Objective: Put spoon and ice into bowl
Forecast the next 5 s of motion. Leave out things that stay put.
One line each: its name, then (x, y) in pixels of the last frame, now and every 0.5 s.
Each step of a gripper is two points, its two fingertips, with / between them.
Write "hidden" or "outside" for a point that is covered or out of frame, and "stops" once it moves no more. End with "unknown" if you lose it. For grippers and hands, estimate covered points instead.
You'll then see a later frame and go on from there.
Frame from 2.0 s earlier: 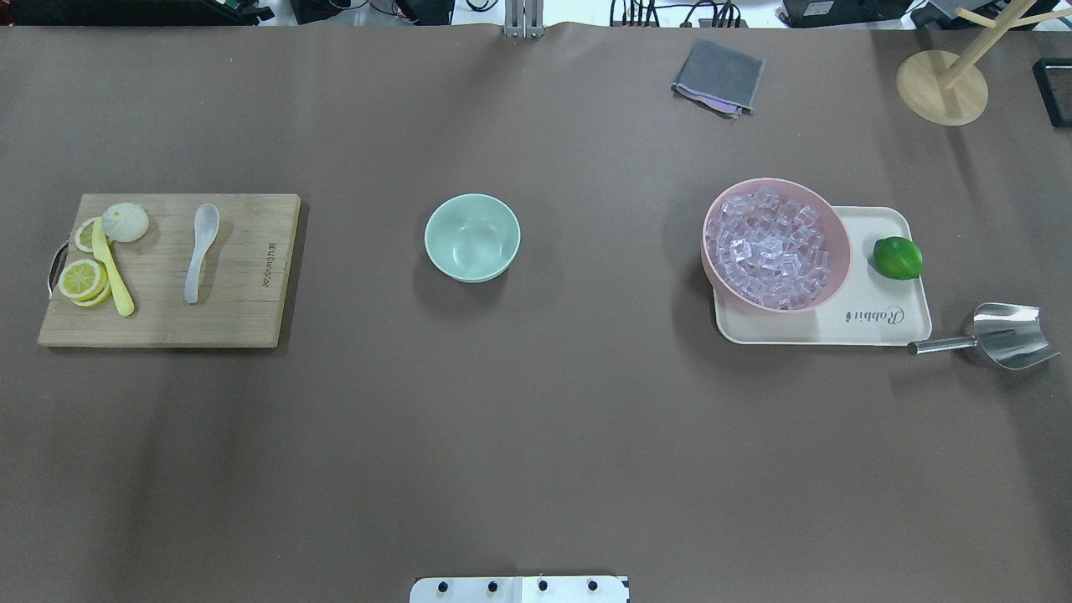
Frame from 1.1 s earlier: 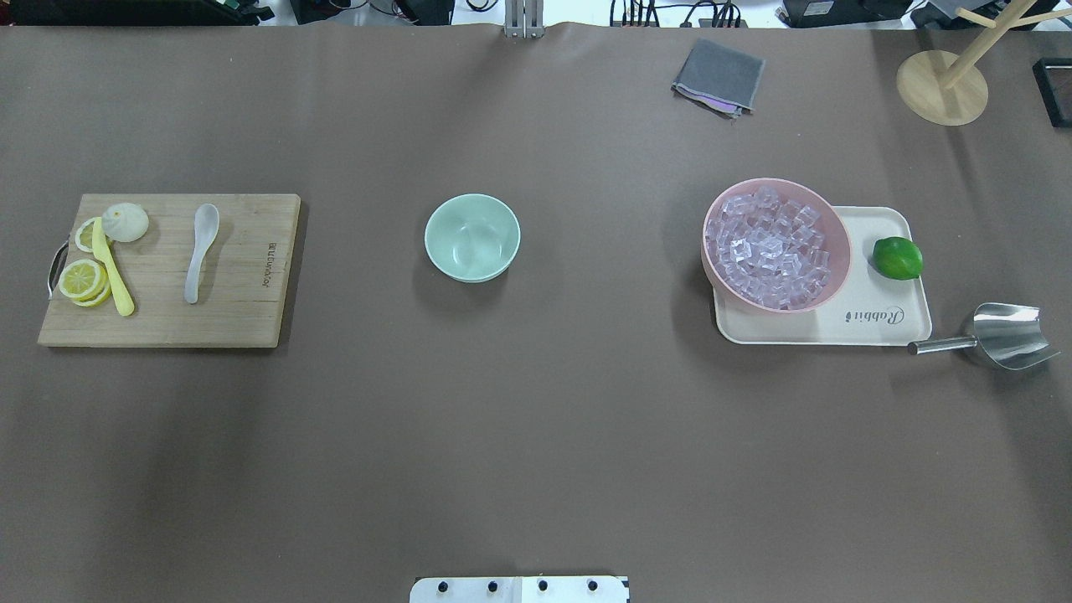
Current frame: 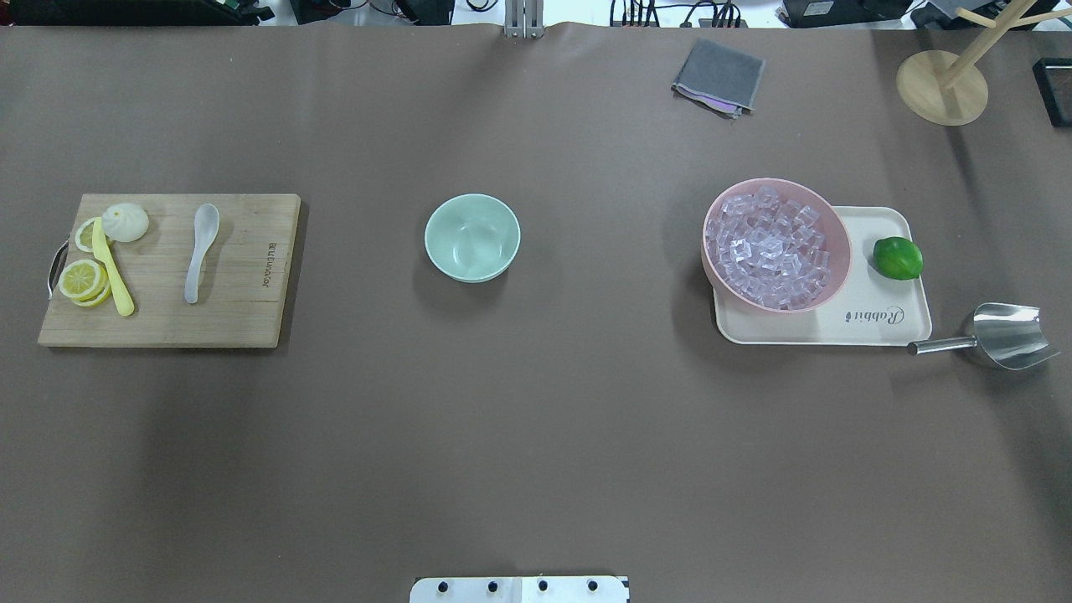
white ceramic spoon: (201, 250) (201, 250) (201, 250) (201, 250) (201, 250) (203, 249) (216, 243) (300, 235) (423, 239) (467, 248) (472, 259)
robot's left gripper: outside outside (65, 187)/(115, 197) (152, 219)/(205, 221) (184, 244)/(237, 247) (198, 253)/(225, 254) (216, 251)/(219, 251) (299, 228)/(303, 228) (432, 246)/(435, 245) (471, 243)/(474, 242) (458, 248)/(487, 238)
robot's right gripper: outside outside (1003, 206)/(1061, 203) (921, 219)/(983, 225) (899, 227)/(965, 233) (898, 228)/(965, 233) (896, 227)/(964, 233) (894, 229)/(961, 235) (889, 230)/(956, 237) (875, 229)/(942, 236) (832, 225)/(897, 233)

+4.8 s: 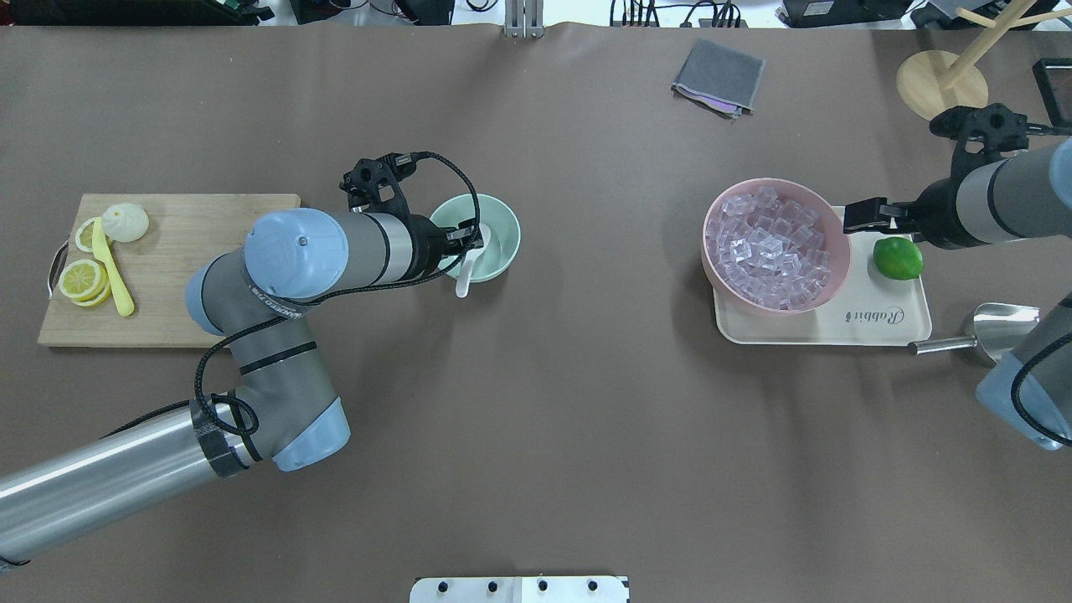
robot's left gripper: (469, 245)/(478, 241) (441, 245)/(491, 228) (326, 197)/(380, 187) (114, 141)/(167, 147) outside/(16, 141) outside stops
robot's right gripper: (849, 226)/(915, 234) (810, 218)/(875, 227) (762, 230)/(829, 235) (744, 251)/(810, 251) (747, 256)/(806, 249) (743, 243)/(791, 234) (747, 239)/(788, 230) (753, 241)/(794, 232) (752, 243)/(792, 234) (756, 244)/(792, 236) (759, 240)/(781, 235)

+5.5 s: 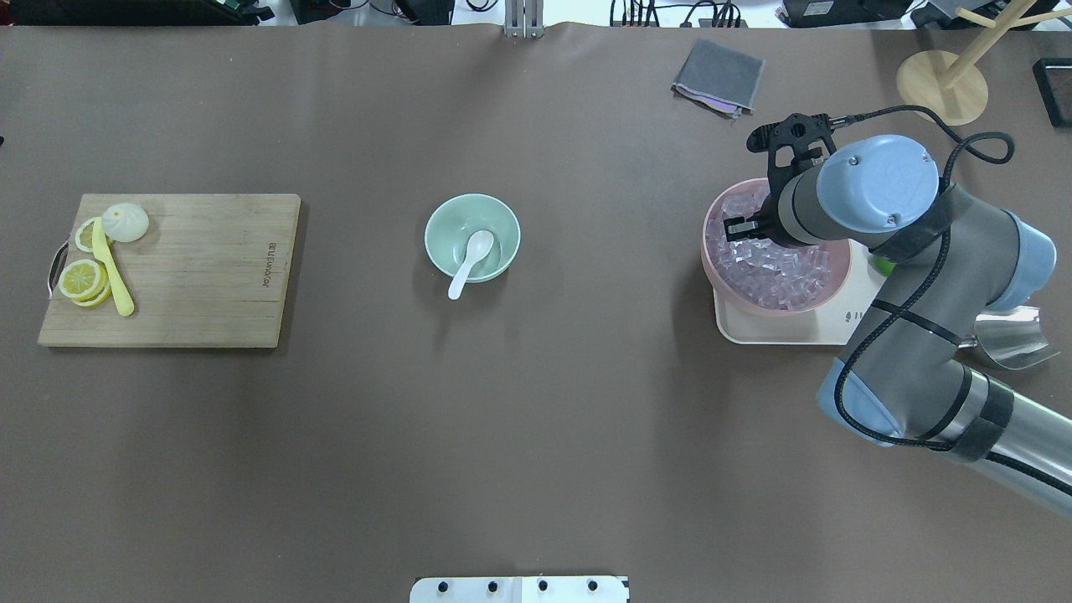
clear ice cube: (727, 230) (683, 199) (594, 194) hidden hidden hidden hidden (489, 241) stops
robot's left gripper: outside/(2, 147) outside outside outside outside outside outside outside outside outside outside
robot's right gripper: (746, 232)/(767, 228) (706, 211)/(728, 211) (633, 209)/(655, 213) (546, 216)/(567, 223) (483, 235)/(502, 243) (461, 233)/(506, 248) (467, 200)/(529, 219) (559, 159)/(623, 168) (775, 139)/(843, 131) (1049, 184)/outside outside

